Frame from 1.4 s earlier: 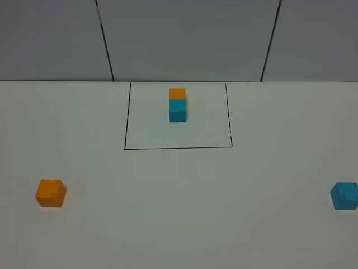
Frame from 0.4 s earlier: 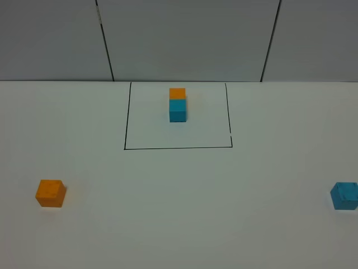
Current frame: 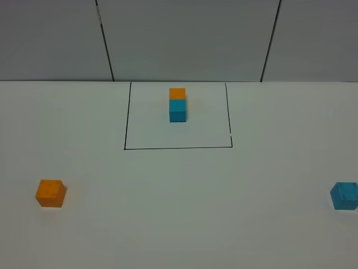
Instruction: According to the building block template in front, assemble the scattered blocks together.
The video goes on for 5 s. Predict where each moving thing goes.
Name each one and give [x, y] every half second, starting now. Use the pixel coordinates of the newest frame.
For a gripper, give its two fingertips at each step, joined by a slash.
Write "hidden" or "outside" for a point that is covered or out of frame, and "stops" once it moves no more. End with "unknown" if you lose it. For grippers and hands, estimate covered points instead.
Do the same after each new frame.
left gripper: outside outside outside outside outside [49, 174]/[54, 152] [42, 194]/[47, 172] [40, 205]/[46, 175] [43, 213]/[50, 179] [45, 212]/[51, 179] [46, 207]/[51, 183]

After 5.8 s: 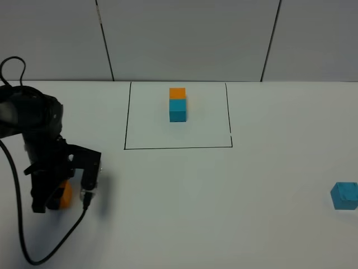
orange cube: [58, 194] [133, 159] [163, 169] [177, 180] [174, 185] stops
left gripper: [54, 205]/[58, 186] [131, 170]/[134, 152] [161, 178]/[163, 161] [175, 188]/[177, 172] [172, 193]/[175, 176] [173, 193]/[175, 175] [171, 199]/[175, 172] [171, 202]/[176, 167] [171, 170]/[181, 156] [130, 135]/[138, 113] [93, 133]/[98, 105]

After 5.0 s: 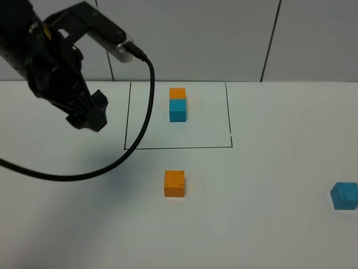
left gripper: [97, 127]/[101, 99] [48, 201]/[56, 177] [24, 220]/[32, 196] [0, 238]/[10, 214] outside outside outside outside outside outside outside

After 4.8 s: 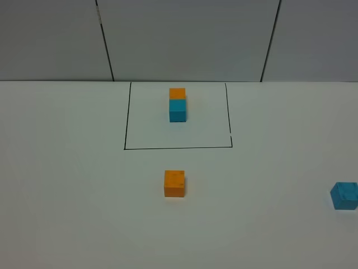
right gripper: outside outside outside outside outside outside outside outside outside [335, 211]/[328, 175] [350, 212]/[342, 177]

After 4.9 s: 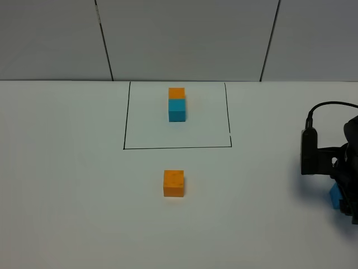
blue cube: [345, 196] [345, 196] [345, 196] [345, 196] [345, 196] [345, 196] [345, 196] [314, 179] [277, 168] [247, 181] [221, 185]
right gripper: [348, 212]/[340, 177] [357, 214]/[348, 179] [354, 211]/[346, 179] [355, 211]/[347, 179] [355, 211]/[347, 180] [353, 209]/[345, 183] [350, 208]/[344, 187] [319, 190]/[313, 171] [281, 179]/[277, 161] [250, 190]/[247, 172] [223, 193]/[221, 176]

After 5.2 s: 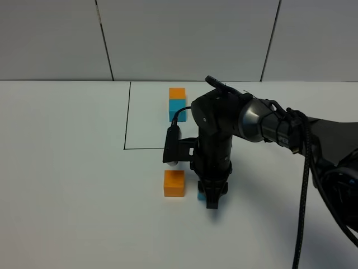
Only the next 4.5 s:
blue cube: [208, 187] [203, 184] [199, 184] [196, 185] [195, 185] [194, 184] [194, 184] stops
right gripper: [210, 194]/[208, 178] [205, 192]/[203, 175] [200, 192]/[199, 175] [198, 194]/[196, 176] [197, 193]/[195, 176] [196, 193]/[195, 175] [196, 193]/[194, 175] [194, 193]/[192, 172] [193, 187]/[193, 158] [201, 165]/[200, 140]

